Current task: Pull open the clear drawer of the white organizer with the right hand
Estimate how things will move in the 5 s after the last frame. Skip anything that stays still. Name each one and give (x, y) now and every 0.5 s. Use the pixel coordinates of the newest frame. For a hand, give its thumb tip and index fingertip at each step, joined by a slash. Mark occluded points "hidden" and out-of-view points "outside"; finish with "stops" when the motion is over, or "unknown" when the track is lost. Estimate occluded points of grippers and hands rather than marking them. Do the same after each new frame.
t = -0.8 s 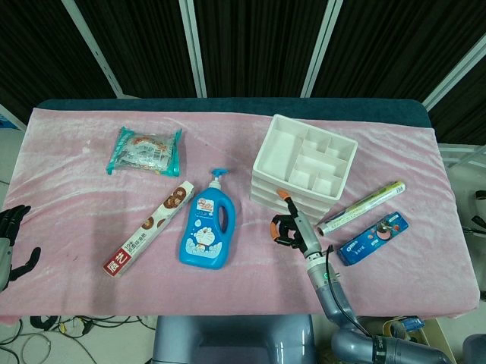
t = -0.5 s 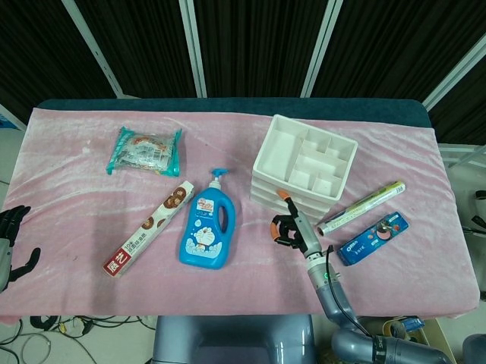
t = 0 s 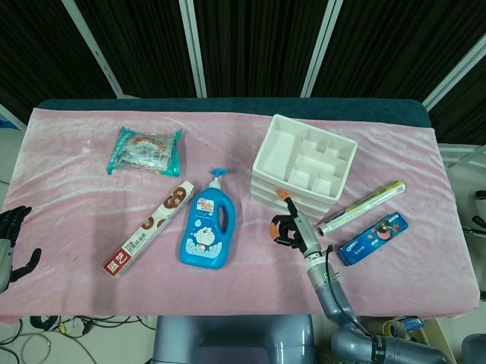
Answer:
clear plastic drawer: (300, 175) (299, 175) (297, 177) (295, 180) (290, 187) (284, 197) (279, 206) (274, 215) (272, 218) (273, 217) (278, 214)
right hand: (273, 223)/(279, 191) (271, 224)/(278, 191) (269, 227)/(275, 193) (266, 230)/(271, 197) (262, 237)/(266, 203) (257, 247)/(259, 212) (253, 256)/(254, 220) (250, 265)/(250, 228) (249, 269)/(249, 232) (252, 270)/(251, 234) (276, 268)/(276, 235)

